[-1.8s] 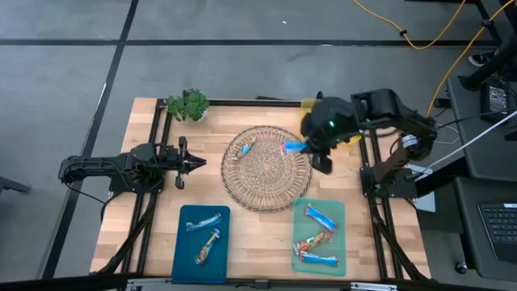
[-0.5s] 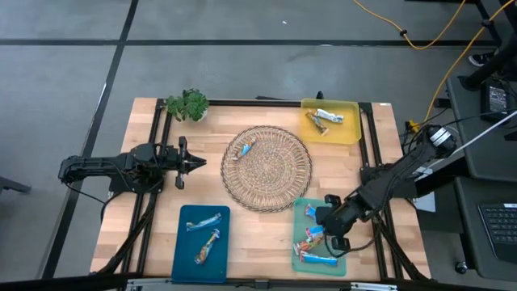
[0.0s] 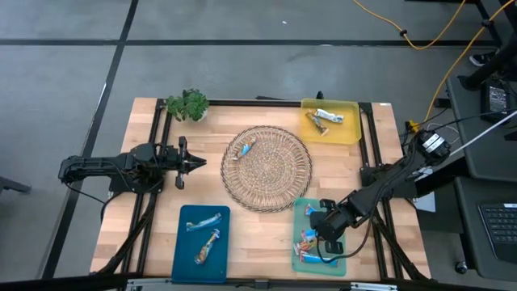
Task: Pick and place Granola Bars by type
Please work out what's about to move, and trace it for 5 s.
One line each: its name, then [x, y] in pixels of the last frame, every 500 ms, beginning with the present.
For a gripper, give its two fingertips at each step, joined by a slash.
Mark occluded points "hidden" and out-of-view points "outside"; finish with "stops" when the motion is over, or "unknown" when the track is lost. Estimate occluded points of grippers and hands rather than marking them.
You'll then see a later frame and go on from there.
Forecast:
robot's right gripper: [320, 236]/[320, 232] [322, 240]/[321, 231] [319, 225]/[317, 214] [290, 192]/[288, 180] [260, 168]/[259, 158] [248, 160]/[247, 148] [245, 159]/[243, 144] [243, 159]/[241, 145] [242, 159]/[241, 150] [240, 146]/[239, 145] [260, 108]/[260, 107]

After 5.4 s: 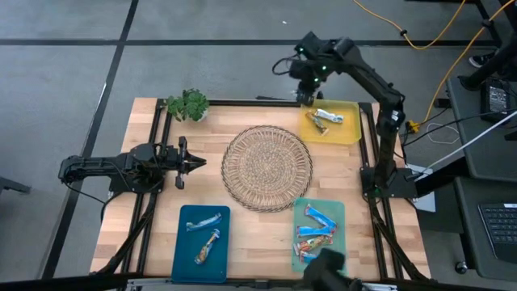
tan and blue granola bar: hidden [324, 106] [325, 119] [321, 121] stops
robot's right gripper: [297, 93]/[297, 93] [316, 104]/[317, 104] [321, 122]/[322, 121] [316, 115]/[320, 111] [311, 159]/[308, 151] [343, 163]/[341, 157] [325, 175]/[324, 169] stops

